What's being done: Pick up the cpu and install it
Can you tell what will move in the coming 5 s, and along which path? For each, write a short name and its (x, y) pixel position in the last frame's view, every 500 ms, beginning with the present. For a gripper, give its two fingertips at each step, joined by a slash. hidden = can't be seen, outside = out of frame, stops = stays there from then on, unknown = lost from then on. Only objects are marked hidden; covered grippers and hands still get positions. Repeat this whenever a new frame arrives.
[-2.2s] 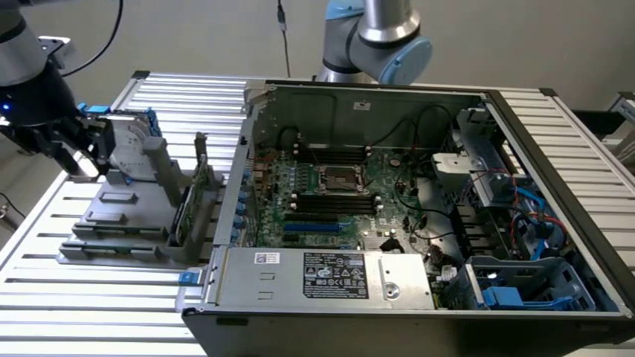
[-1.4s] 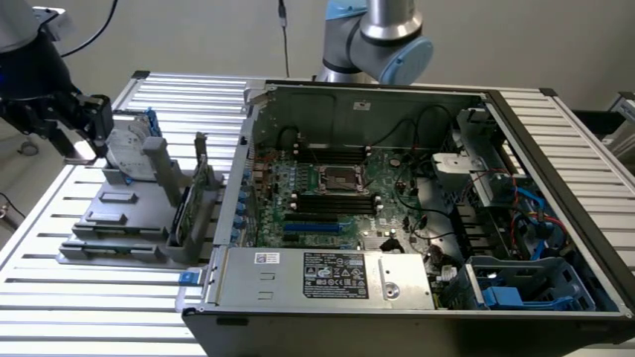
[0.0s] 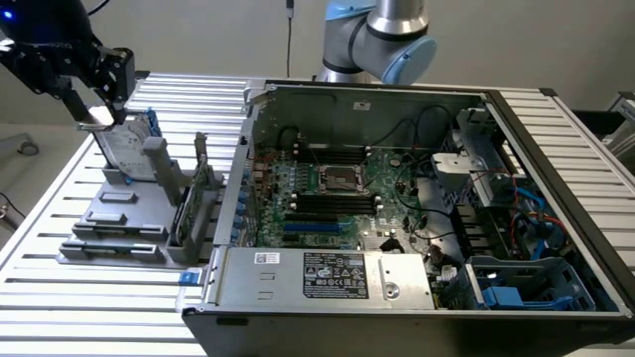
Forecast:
silver CPU chip: (98, 119) (110, 110) (125, 109) (141, 111) (160, 112) (178, 113) (196, 114) (214, 115) (232, 116) (250, 119) (268, 123)
gripper: (121, 124)/(87, 122) (132, 115)/(96, 112) (147, 115)/(111, 112) (164, 116)/(128, 113) (182, 116)/(146, 113) (200, 117)/(164, 114) (217, 117)/(182, 114) (235, 118)/(200, 115) (253, 120)/(218, 117) (270, 124)/(236, 121) (287, 128)/(254, 125)

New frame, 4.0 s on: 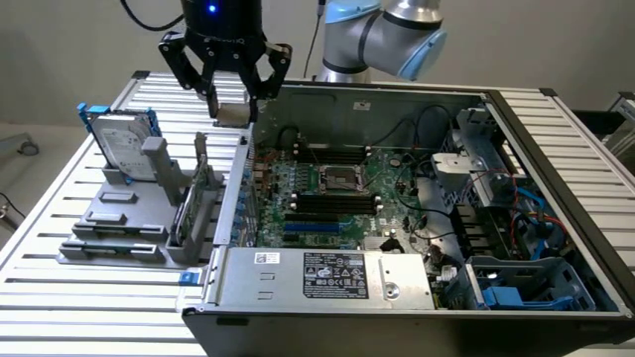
silver CPU chip: (232, 116) (250, 119) (268, 123) (286, 126) (303, 128) (319, 129) (335, 131) (338, 131) (341, 131) (344, 131) (347, 131)
gripper: (253, 120)/(218, 117) (270, 124)/(236, 121) (287, 128)/(254, 125) (304, 131)/(271, 129) (320, 133)/(288, 130) (335, 134)/(304, 132) (350, 135)/(320, 133) (360, 136)/(331, 133) (366, 136)/(337, 134) stops

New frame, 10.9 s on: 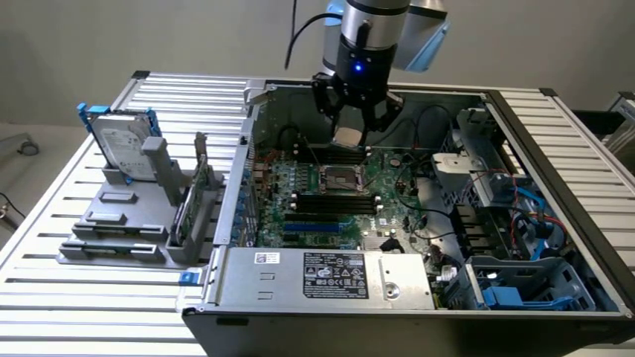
gripper: (361, 143)/(336, 135) (361, 143)/(337, 134) (361, 144)/(338, 133) (361, 145)/(339, 133) (361, 148)/(340, 135) (361, 150)/(342, 136) (360, 152)/(343, 137) stops

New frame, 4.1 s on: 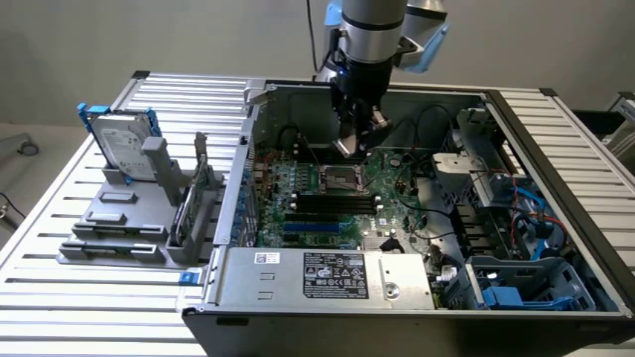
silver CPU chip: (349, 146) (350, 146) (350, 147) (351, 148) (351, 148) (352, 148) (352, 149) (348, 151) (343, 153) stops
gripper: (359, 155)/(346, 138) (359, 156)/(348, 139) (358, 156)/(347, 138) (358, 157)/(349, 139) (358, 159)/(350, 141) (357, 159)/(352, 141) (356, 160)/(352, 142) (354, 162)/(351, 143) (346, 163)/(344, 145) (340, 166)/(338, 148) (341, 168)/(339, 150)

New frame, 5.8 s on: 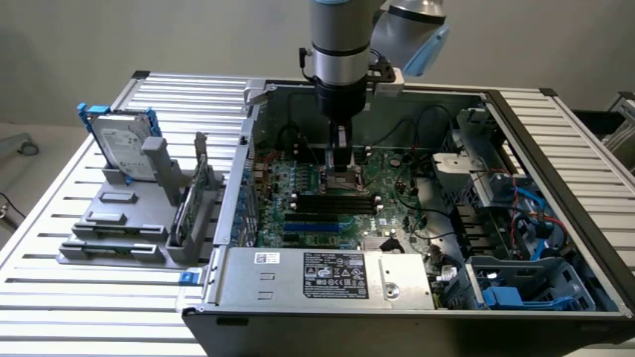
silver CPU chip: (339, 160) (339, 163) (339, 166) (339, 169) (340, 170) (340, 173) stops
gripper: (341, 170)/(339, 152) (341, 174)/(339, 155) (340, 176)/(339, 158) (341, 179)/(339, 161) (341, 181)/(340, 163) (341, 182)/(340, 164) stops

